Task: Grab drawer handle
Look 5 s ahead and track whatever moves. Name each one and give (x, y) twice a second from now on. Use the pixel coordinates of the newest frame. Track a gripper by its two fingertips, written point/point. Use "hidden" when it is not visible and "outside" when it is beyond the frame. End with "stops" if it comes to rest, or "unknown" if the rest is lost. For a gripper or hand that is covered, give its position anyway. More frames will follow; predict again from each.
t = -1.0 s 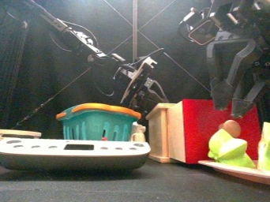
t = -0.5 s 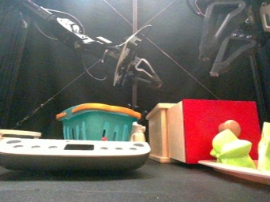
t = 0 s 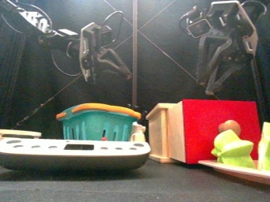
red-fronted wooden drawer with knob: (213, 132) (213, 132) (212, 133) (211, 133) (209, 132) stops
wooden drawer box: (179, 132) (177, 132) (175, 132) (172, 132) (170, 132) (167, 132) (166, 132) (166, 132) (169, 132) stops
small cream bottle: (139, 142) (137, 142) (135, 142) (130, 142) (125, 141) (120, 141) stops
left gripper: (130, 76)/(128, 78) (111, 70)/(109, 73) (92, 64)/(89, 67) (87, 64)/(84, 67) (86, 66)/(83, 69) (85, 67)/(82, 70) (89, 67)/(86, 70) (110, 71)/(107, 74) (127, 93)/(124, 95) (144, 114)/(140, 116) (153, 106)/(150, 108)
right gripper: (200, 85)/(209, 94) (198, 98)/(207, 105) (196, 112)/(205, 115) (195, 116)/(206, 119) (194, 118)/(208, 120) (193, 117)/(209, 119) (194, 105)/(210, 111) (208, 91)/(222, 103) (225, 108)/(238, 116) (243, 125)/(253, 130) (242, 127)/(256, 133)

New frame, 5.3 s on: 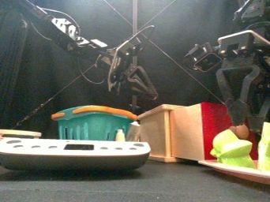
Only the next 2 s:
left gripper: (157, 96)/(154, 99) (168, 111)/(164, 113) stops
right gripper: (238, 126)/(256, 133) (236, 136)/(252, 140) (236, 138)/(243, 140) (239, 139)/(244, 140) (223, 132)/(242, 134)

